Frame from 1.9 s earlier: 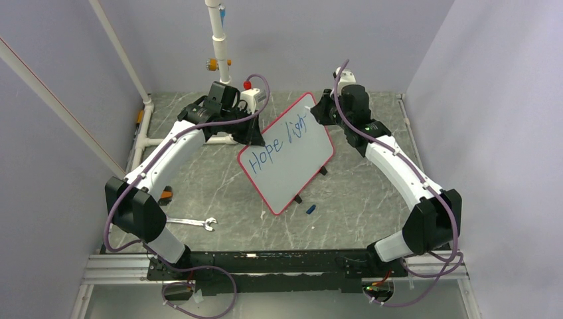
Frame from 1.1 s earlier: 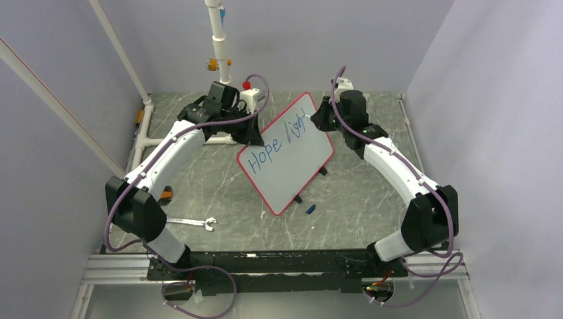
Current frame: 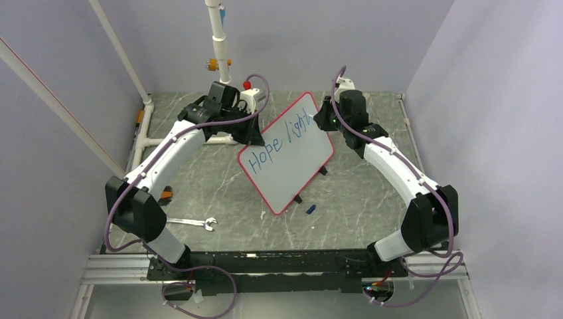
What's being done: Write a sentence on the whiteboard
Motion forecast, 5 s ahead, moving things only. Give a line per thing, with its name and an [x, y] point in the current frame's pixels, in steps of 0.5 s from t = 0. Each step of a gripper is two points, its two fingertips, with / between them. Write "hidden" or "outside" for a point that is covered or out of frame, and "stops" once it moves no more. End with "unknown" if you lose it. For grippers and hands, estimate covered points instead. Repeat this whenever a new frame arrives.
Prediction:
robot's right gripper: [315, 118]/[317, 118] [320, 115]/[322, 115] [322, 113]/[324, 113] [320, 112]/[322, 112] [316, 112]/[318, 112] [315, 115]/[317, 115] [319, 116]/[321, 116] [320, 118]/[321, 118] [319, 121]/[321, 121] [318, 120]/[320, 121] [329, 119]/[331, 119]

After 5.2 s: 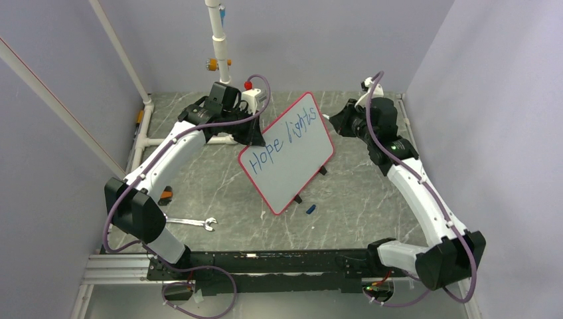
white marker pen: [333, 121] [333, 143] [318, 158] [299, 176] [287, 186] [283, 188] [281, 187] stops
robot's right gripper: [332, 119]/[334, 119] [333, 141]/[335, 141] [323, 151]/[325, 151] [298, 176]/[300, 175] [287, 188]/[289, 186] [281, 185]/[282, 184] [278, 187]/[280, 185] [281, 178]/[283, 177] [281, 178]/[283, 177] [273, 175]/[275, 174] [274, 176]/[276, 175]

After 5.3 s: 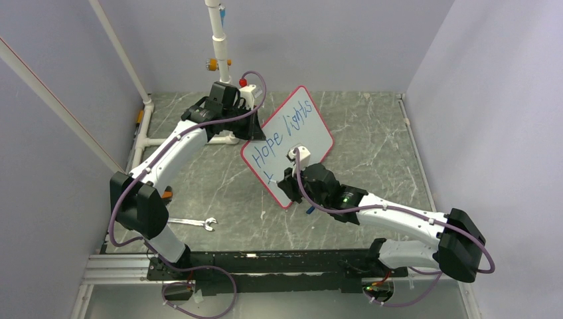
white marker pen: [281, 185] [284, 188] [286, 187] [286, 178] [284, 170] [282, 169] [287, 176] [288, 179] [287, 174] [288, 169] [293, 173]
robot's right gripper: [279, 184]/[281, 182] [281, 187]/[283, 186] [284, 186]/[286, 185] [285, 180]/[287, 178] [280, 166]/[282, 165] [278, 166]/[280, 165] [286, 178]/[288, 177] [287, 181]/[289, 180] [282, 170]/[284, 169] [284, 167]/[286, 165] [291, 176]/[293, 175]

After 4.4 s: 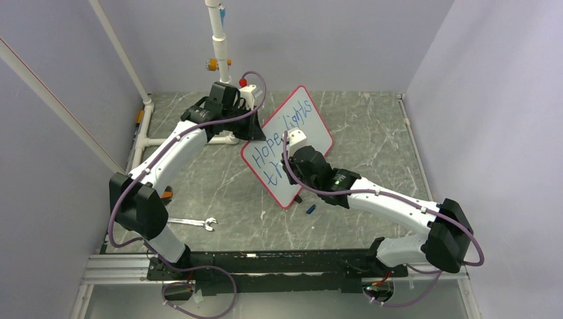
white marker pen: [288, 168] [293, 172] [295, 172] [297, 169] [297, 164] [293, 165] [294, 162] [295, 159] [294, 159] [293, 163] [297, 167]
robot's right gripper: [284, 167]/[286, 165] [291, 176]/[293, 175] [292, 175]/[294, 174] [298, 163]/[300, 162] [295, 163]/[297, 162] [290, 164]/[292, 163] [291, 163]/[293, 162] [293, 156]/[295, 156] [291, 158]/[293, 157] [291, 163]/[292, 162] [295, 167]/[297, 166]

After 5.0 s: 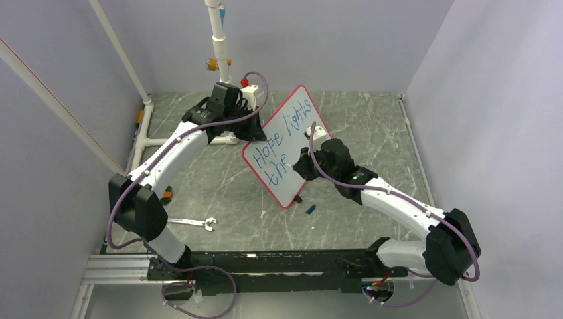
white marker pen: [296, 167] [300, 159] [308, 141] [307, 155] [302, 156] [303, 154] [304, 156] [304, 156] [303, 150] stops
robot's right gripper: [294, 167]/[296, 166] [297, 154]/[299, 154] [306, 138]/[308, 137] [305, 153]/[308, 152] [299, 154]/[301, 153] [300, 153]/[302, 152] [301, 155]/[303, 155] [302, 157]/[304, 157] [300, 149]/[302, 149] [301, 149]/[303, 149] [305, 154]/[307, 154]

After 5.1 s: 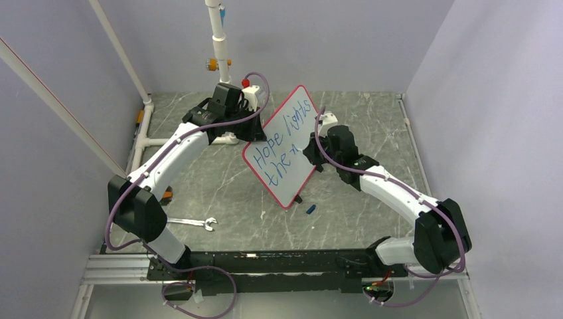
white marker pen: [307, 152] [304, 144] [306, 144] [307, 142] [308, 140] [311, 139] [312, 140] [311, 142] [309, 143] [308, 146] [309, 149]
robot's right gripper: [304, 151]/[306, 151] [301, 142]/[303, 142] [304, 142]/[306, 142] [306, 139]/[308, 138] [307, 138]/[309, 137] [309, 137]/[311, 137] [310, 139]/[312, 139] [308, 142]/[310, 141] [306, 143]/[308, 142] [305, 148]/[307, 147] [307, 149]/[309, 148]

